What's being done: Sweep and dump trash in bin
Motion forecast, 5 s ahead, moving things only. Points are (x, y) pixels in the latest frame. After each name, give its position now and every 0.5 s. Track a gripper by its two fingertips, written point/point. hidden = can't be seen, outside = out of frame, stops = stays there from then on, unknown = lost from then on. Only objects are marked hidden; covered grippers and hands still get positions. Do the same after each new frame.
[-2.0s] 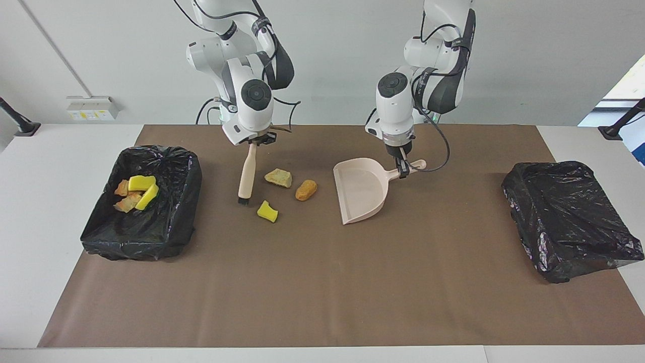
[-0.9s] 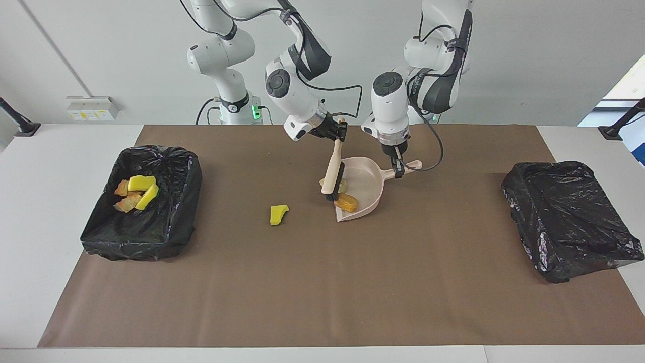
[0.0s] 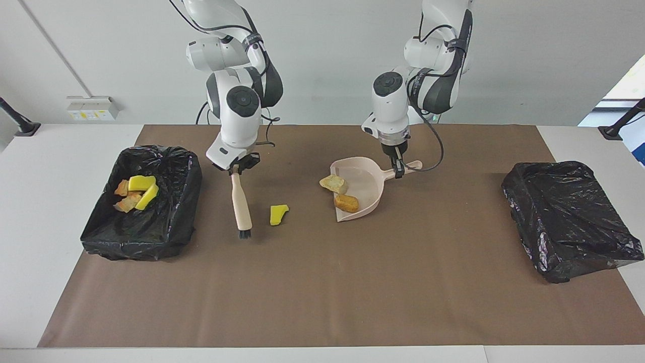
beige hand brush: (241, 204) (289, 186) (324, 171) (335, 166) (322, 169) (302, 174) (325, 167) (335, 164) (321, 158) (312, 155) (321, 154)
pale pink dustpan: (361, 187) (361, 187) (361, 187) (361, 187) (361, 187) (361, 187) (364, 187) (365, 187) (367, 191) (372, 194) (395, 201)
yellow sponge piece: (278, 214) (304, 198) (339, 180) (349, 179) (341, 183) (326, 187) (343, 183) (349, 183) (350, 185) (353, 187) (374, 193)
pale bread chunk: (333, 184) (333, 184) (352, 180) (362, 180) (361, 181) (358, 182) (364, 183) (364, 183) (365, 186) (369, 189) (392, 196)
orange-brown nugget: (347, 203) (347, 203) (350, 203) (351, 204) (352, 204) (352, 204) (356, 204) (357, 205) (358, 209) (360, 212) (384, 220)
robot's left gripper: (396, 171)/(398, 178) (396, 171)/(398, 178) (396, 171)/(398, 178) (396, 171)/(398, 178) (396, 171)/(398, 178) (397, 171)/(398, 178) (400, 172)/(402, 179) (401, 172)/(403, 179) (402, 176)/(404, 183) (408, 181)/(410, 188) (438, 189)/(441, 197)
robot's right gripper: (231, 174)/(239, 173) (274, 159)/(281, 157) (314, 141)/(321, 139) (334, 136)/(341, 134) (309, 138)/(316, 136) (289, 147)/(296, 145) (321, 137)/(328, 136) (332, 135)/(338, 133) (314, 129)/(321, 128) (306, 126)/(313, 126) (315, 127)/(322, 127)

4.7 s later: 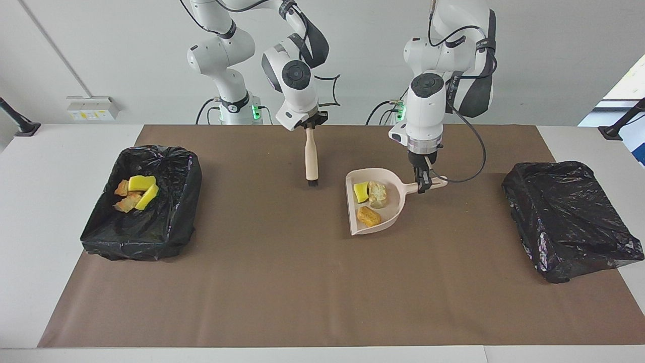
beige hand brush: (311, 155) (330, 153) (338, 150) (332, 150) (327, 149) stops
pale pink dustpan: (380, 199) (409, 203) (449, 197) (520, 194) (582, 179) (614, 173) (619, 169) (623, 170) (590, 193) (501, 225) (416, 246)
yellow sponge piece: (361, 192) (388, 194) (426, 187) (493, 182) (551, 167) (576, 168) (565, 174) (557, 175) stops
pale bread chunk: (377, 194) (406, 198) (447, 191) (516, 184) (576, 170) (601, 168) (567, 182) (552, 188) stops
orange-brown nugget: (368, 217) (399, 223) (440, 218) (518, 214) (582, 198) (610, 195) (572, 207) (548, 211) stops
robot's left gripper: (420, 185)/(422, 193) (455, 190)/(459, 198) (495, 183)/(500, 191) (568, 171)/(576, 179) (633, 149)/(643, 156) outside outside outside outside (548, 188)/(557, 196) (437, 204)/(446, 209)
robot's right gripper: (306, 127)/(313, 127) (327, 126)/(334, 126) (335, 125)/(342, 125) (330, 125)/(336, 126) (325, 126)/(332, 126) (322, 126)/(335, 126) (319, 124)/(342, 125) (296, 124)/(323, 127) (227, 130)/(259, 130) (181, 128)/(215, 132) (162, 128)/(195, 134)

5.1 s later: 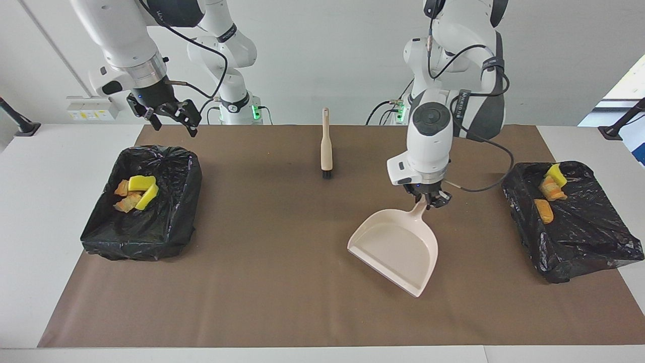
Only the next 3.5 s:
pale pink dustpan: (397, 247) (347, 234) (327, 238) stops
robot's left gripper: (417, 202)/(426, 207) (354, 189)/(363, 191) (322, 196)/(331, 196) (325, 201)/(340, 200) (381, 189)/(412, 188) (440, 147)/(473, 149) (484, 112)/(522, 115) (493, 108)/(533, 112)
robot's right gripper: (161, 128)/(193, 134) (162, 128)/(194, 134) (156, 128)/(189, 134) (154, 129)/(186, 135) (143, 124)/(176, 128) stops

